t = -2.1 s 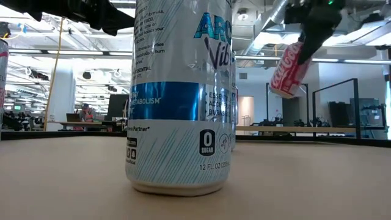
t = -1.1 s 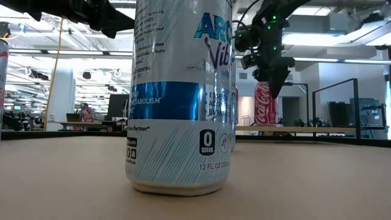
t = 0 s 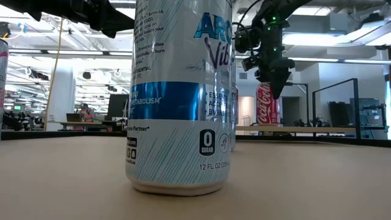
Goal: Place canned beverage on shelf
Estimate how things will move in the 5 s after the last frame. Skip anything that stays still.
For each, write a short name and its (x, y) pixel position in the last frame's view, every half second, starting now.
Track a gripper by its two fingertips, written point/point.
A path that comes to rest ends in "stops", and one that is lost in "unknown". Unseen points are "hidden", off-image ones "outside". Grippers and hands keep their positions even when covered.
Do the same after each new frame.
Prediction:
red Coca-Cola can: (267, 104) (266, 104) (266, 105) (266, 105) (266, 105) (266, 105) (264, 105) (258, 105) (257, 105) (255, 106) (254, 108)
robot's left gripper: (138, 25)/(138, 25) (138, 25)/(138, 25) (138, 25)/(138, 25) (138, 25)/(138, 25) (138, 25)/(138, 25) (140, 26)/(140, 26) (138, 35)/(138, 35) stops
robot's right gripper: (277, 99)/(269, 99) (275, 99)/(267, 99) (278, 99)/(270, 98) (299, 96)/(292, 96) (299, 76)/(302, 81) (288, 93)/(288, 94) (277, 107)/(277, 107) (282, 114)/(282, 114) (261, 106)/(261, 106) (256, 100)/(256, 100) (256, 99)/(256, 99)

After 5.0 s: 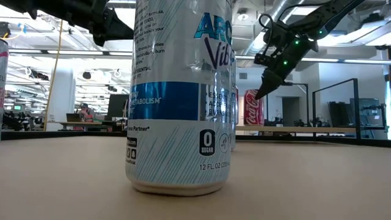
robot's left gripper: (137, 36)/(137, 36) (137, 38)/(137, 38) (131, 18)/(131, 18) outside outside outside outside outside outside outside outside
robot's right gripper: (256, 99)/(256, 99) (257, 93)/(257, 93) (250, 58)/(249, 58) (237, 58)/(237, 58) (233, 54)/(233, 54) (233, 55)/(234, 56) (235, 55)/(235, 55) (242, 53)/(242, 53) stops

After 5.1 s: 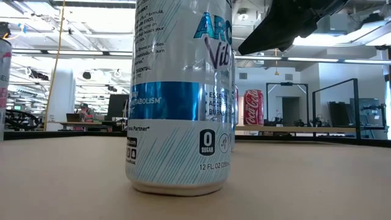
white and pink Celsius can: (0, 91) (0, 91) (0, 91) (0, 91) (0, 91) (0, 92) (0, 92) (2, 92) (6, 92) (26, 89) (46, 86)
robot's left gripper: outside outside outside outside outside outside outside outside outside/(1, 50) (14, 60)/(20, 57) (38, 56)/(44, 54)
robot's right gripper: (241, 53)/(241, 54) (239, 55)/(239, 55) (240, 55)/(240, 55) (247, 55)/(247, 55) (249, 55)/(248, 55) (246, 56)/(245, 57) (242, 57)/(242, 58) stops

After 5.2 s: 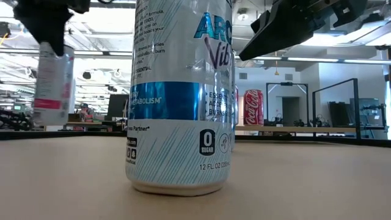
white and pink Celsius can: (54, 84) (68, 92) (81, 99) (95, 107) (94, 109) stops
robot's left gripper: (55, 55)/(62, 55) (72, 62)/(82, 62) (85, 80)/(96, 80) (90, 86)/(103, 86) (91, 89)/(105, 87) (113, 52)/(124, 40) outside outside outside outside outside
robot's right gripper: (242, 59)/(242, 60) (243, 59)/(243, 59) (245, 54)/(245, 54) (249, 54)/(248, 54) (249, 55)/(248, 55) (248, 55)/(248, 55) (248, 54)/(247, 54) (248, 54)/(247, 54) (248, 54)/(248, 54) (248, 54)/(248, 54) (253, 53)/(253, 53)

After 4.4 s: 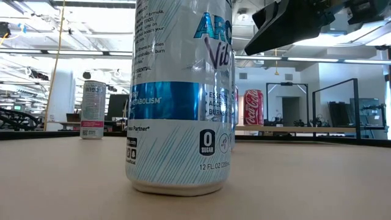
red Coca-Cola can: hidden hidden hidden hidden (34, 81) (93, 53) (146, 27) (146, 27) (145, 29) stops
robot's left gripper: outside outside outside outside outside/(4, 104) (151, 32)/(146, 11) (166, 33)/(162, 18) (165, 35)/(160, 21) (165, 36)/(160, 22) (165, 37)/(160, 24) (166, 36)/(162, 20)
robot's right gripper: (248, 54)/(248, 54) (251, 53)/(250, 54) (255, 53)/(254, 53) (249, 52)/(249, 52) (249, 7)/(248, 7) outside outside outside outside outside/(161, 9) outside/(163, 7)

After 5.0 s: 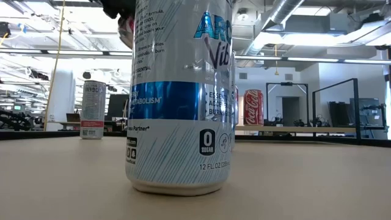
red Coca-Cola can: (145, 31) hidden (256, 48) (260, 90) (259, 96) (258, 100) (259, 101) stops
robot's left gripper: (166, 36)/(162, 20) (147, 51)/(142, 38) (113, 74)/(113, 69) (107, 82)/(110, 76) (111, 80)/(115, 73) (113, 78)/(117, 72) stops
robot's right gripper: outside/(163, 7) outside (259, 34)/(254, 40) (259, 77)/(256, 81) (256, 85)/(253, 89) (256, 87)/(253, 91) (258, 87)/(255, 92) (258, 87)/(255, 92) (256, 86)/(254, 91) (260, 89)/(258, 93) (260, 90)/(258, 93)

